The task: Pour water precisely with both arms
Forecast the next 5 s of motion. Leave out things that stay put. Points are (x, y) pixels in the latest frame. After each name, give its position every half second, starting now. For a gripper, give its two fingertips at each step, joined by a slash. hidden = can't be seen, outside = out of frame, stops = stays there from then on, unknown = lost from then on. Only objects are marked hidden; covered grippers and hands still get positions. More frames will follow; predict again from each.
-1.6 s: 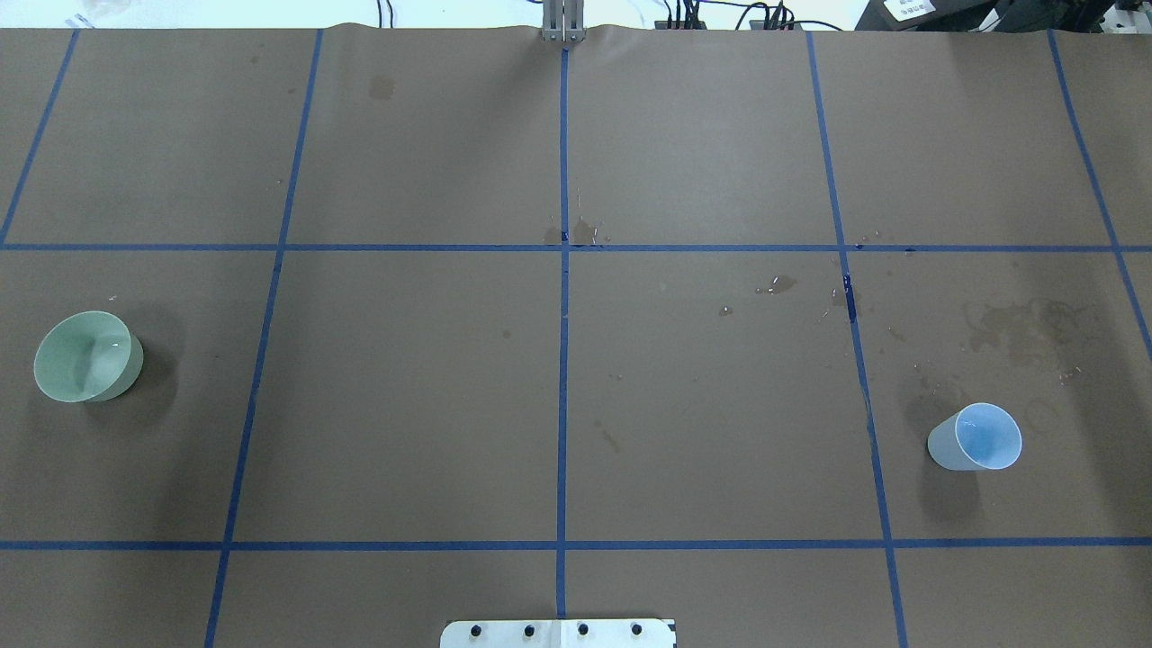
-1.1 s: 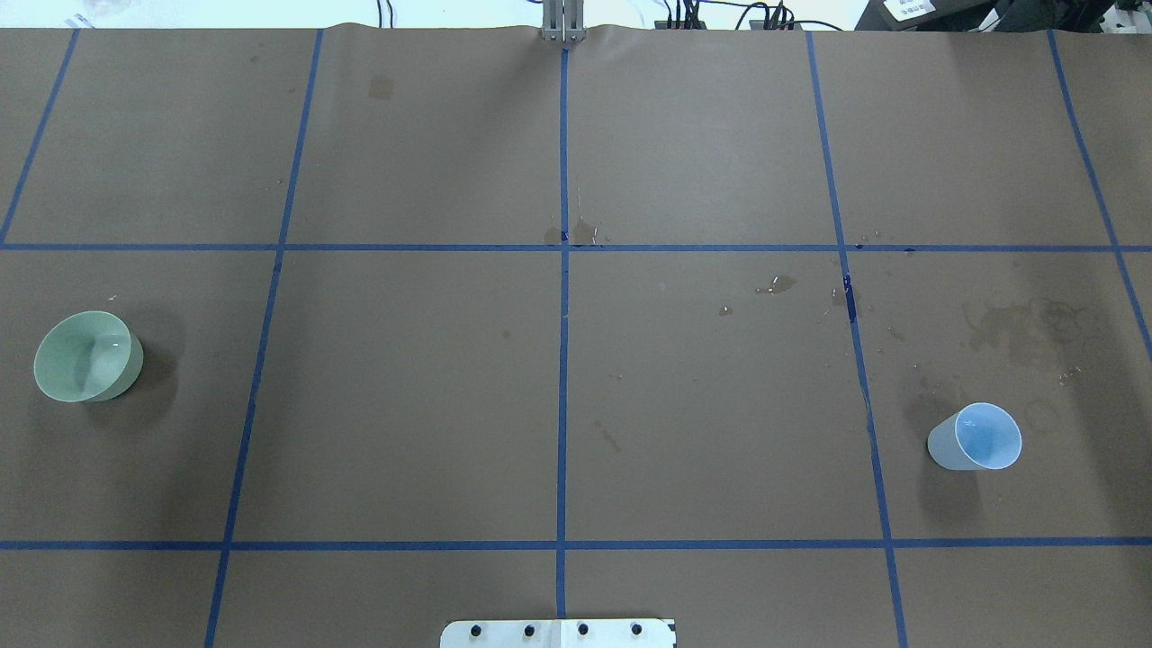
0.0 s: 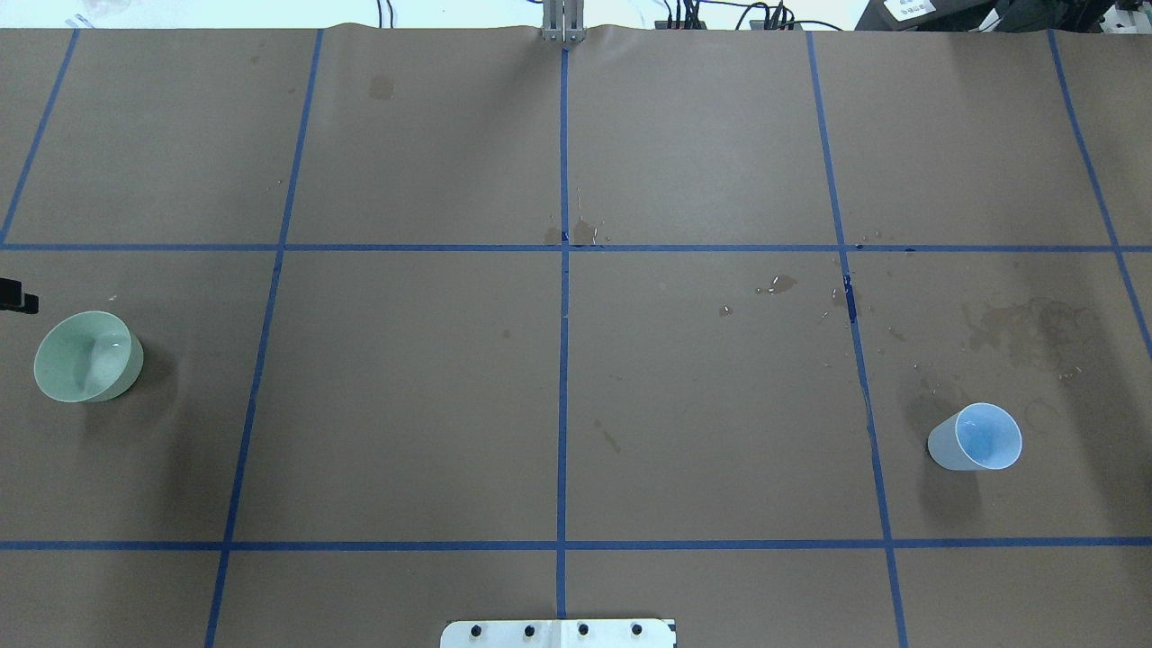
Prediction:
pale green bowl: (88, 356) (88, 356) (88, 356) (98, 360) (132, 293) (238, 259) (387, 264) (515, 270) (531, 282) (548, 294) (562, 304)
robot's left gripper: outside/(27, 303) outside/(60, 339) (21, 364)/(79, 360) (61, 366)/(64, 365) (75, 315)/(77, 315) (215, 240)/(217, 239) (407, 251)/(409, 251) (476, 291)/(478, 291) (522, 318)/(524, 318) (511, 319)/(539, 307) (468, 275)/(532, 245)

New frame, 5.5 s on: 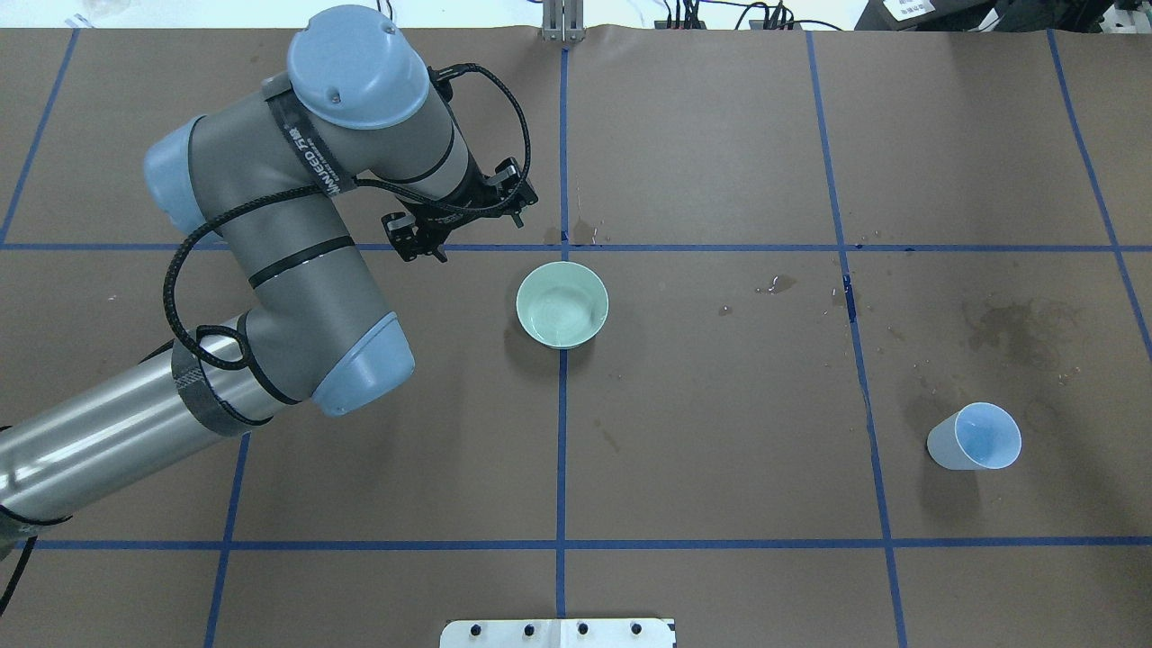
robot's right gripper: outside outside outside outside (1095, 370)/outside (1040, 430)/(1150, 474) (994, 469)/(1095, 516) (960, 474)/(1052, 518) (936, 475)/(1019, 514) (928, 456)/(1005, 493) (937, 437)/(1012, 474)

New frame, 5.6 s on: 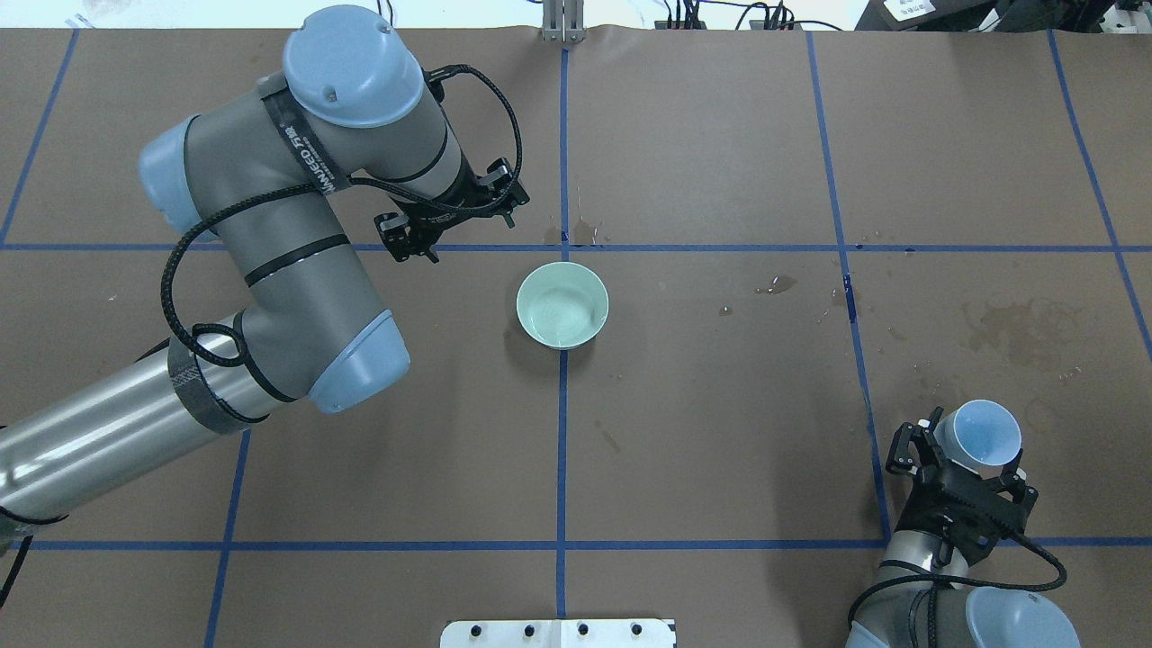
light blue cup: (976, 437) (976, 428) (976, 417) (985, 379) (965, 326) (922, 290) (868, 260) (795, 227) (736, 230) (692, 257) (647, 284)
robot's left gripper: (437, 252)/(506, 221) (437, 252)/(506, 221) (437, 252)/(505, 220) (437, 250)/(505, 219) (432, 242)/(501, 211) (390, 209)/(464, 187) (338, 182)/(413, 164) (309, 166)/(385, 151) (266, 146)/(344, 136) (252, 145)/(330, 136) (241, 143)/(320, 132)
robot's right gripper: (939, 412)/(1013, 449) (935, 404)/(1004, 438) (947, 395)/(1002, 421) (953, 360)/(1011, 385) (940, 310)/(1001, 328) (881, 284)/(940, 289) (829, 265)/(886, 261) (753, 232)/(810, 219) (694, 246)/(744, 222) (647, 275)/(690, 241) (610, 310)/(646, 269)

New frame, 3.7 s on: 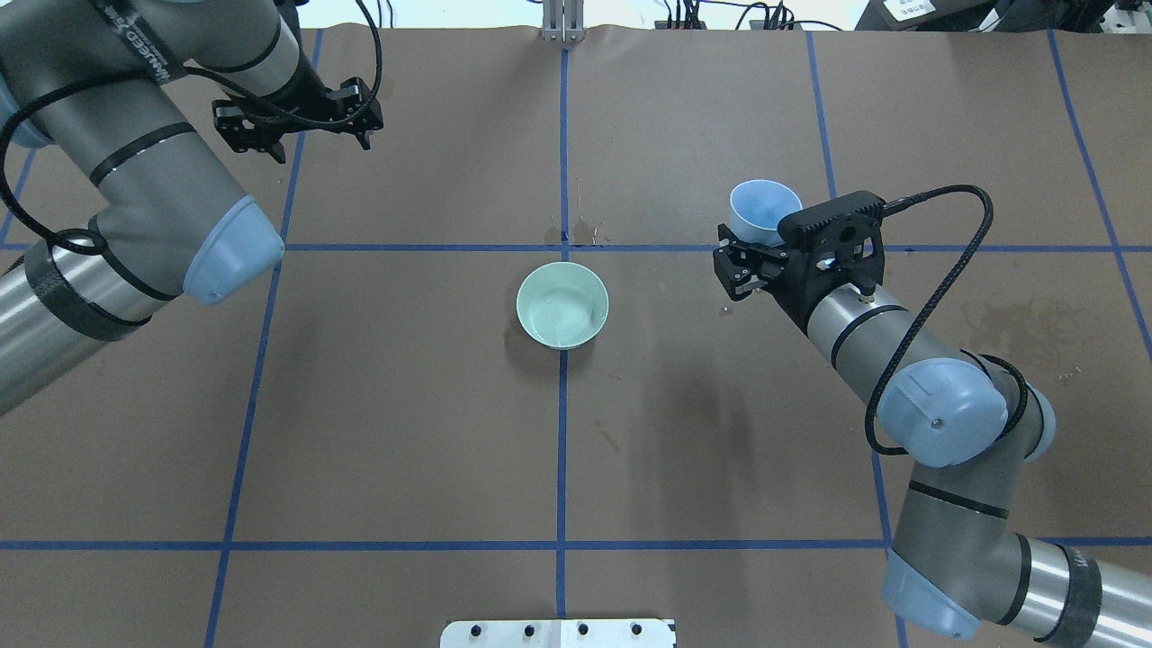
light blue cup: (763, 214) (719, 241) (674, 268) (637, 290) (622, 299) (612, 304) (610, 302) (599, 302) (592, 305) stops
robot's left gripper: (288, 156)/(365, 144) (259, 144)/(337, 135) (249, 146)/(327, 136) (236, 138)/(314, 128) (223, 130)/(302, 123) (204, 141)/(283, 135) (196, 147)/(275, 140) stops
robot's right gripper: (725, 230)/(779, 213) (673, 260)/(719, 233) (628, 290)/(668, 252) (605, 320)/(640, 278) (596, 329)/(628, 288) (594, 341)/(623, 297) (589, 325)/(617, 281) (581, 323)/(609, 278) (574, 325)/(601, 280) (588, 331)/(613, 285) (597, 336)/(620, 289)

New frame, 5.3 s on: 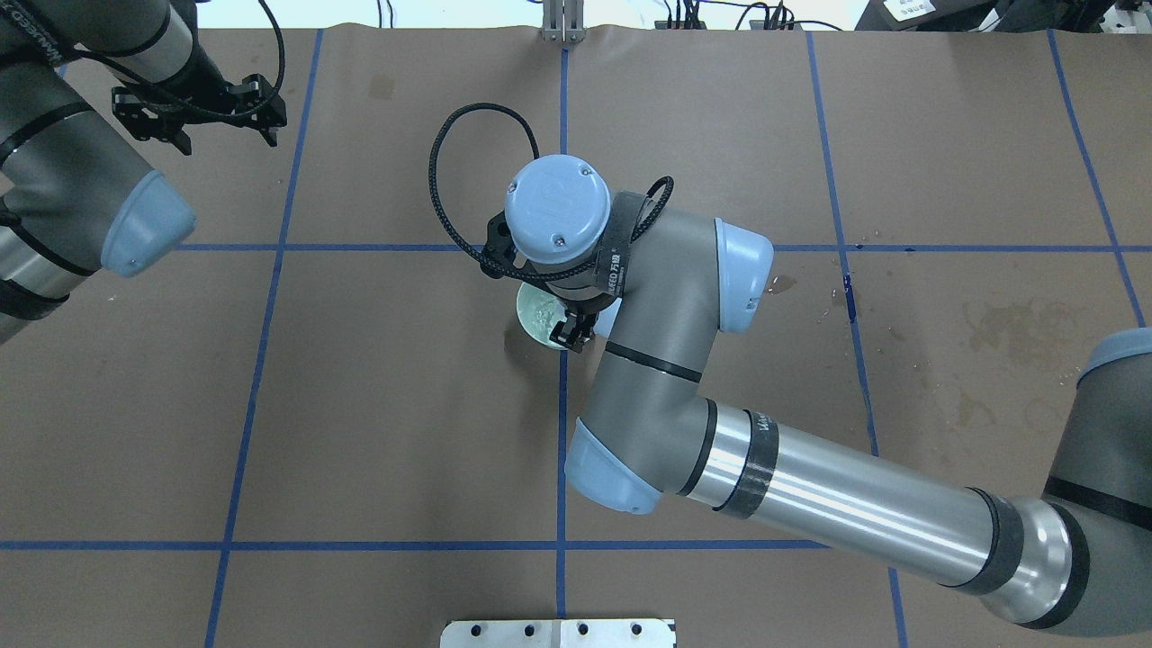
light blue cup: (585, 308) (583, 307) (598, 299) (644, 279) (860, 212) (1055, 212) (1143, 242) (1134, 279) (1125, 317) (1126, 352) (1129, 375)
robot's right gripper: (587, 334)/(609, 286) (584, 335)/(605, 287) (587, 332)/(610, 284) (622, 298)/(660, 257) (824, 219)/(880, 192) (1042, 214)/(1118, 210) (1105, 235)/outside (1084, 268)/(1141, 298) (1099, 301)/(1150, 335) (1095, 337)/(1146, 374) (1107, 360)/outside

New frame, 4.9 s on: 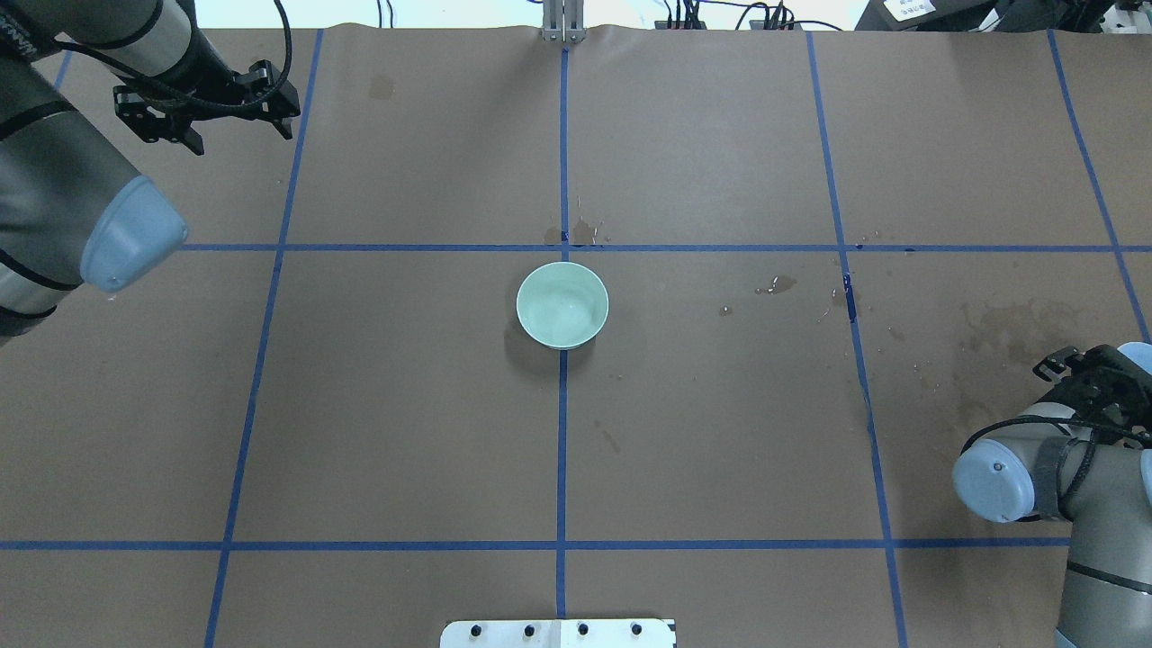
light blue cup: (1129, 374) (1131, 380) (1133, 385) (1133, 390) (1131, 395) (1125, 400) (1125, 400) hidden (1125, 400) stops
robot's left gripper: (204, 146)/(285, 132) (202, 146)/(284, 133) (202, 146)/(284, 133) (202, 146)/(284, 133) (202, 147)/(284, 133) (201, 147)/(283, 134) (200, 148)/(283, 135) (201, 151)/(284, 137) (222, 163)/(303, 147) (276, 191)/(355, 174) (373, 250)/(445, 229)
robot's right gripper: (1105, 358)/outside (1112, 367)/outside (1118, 368)/outside (1122, 368)/outside (1119, 366)/outside (1125, 364)/outside (1144, 361)/outside outside outside outside outside

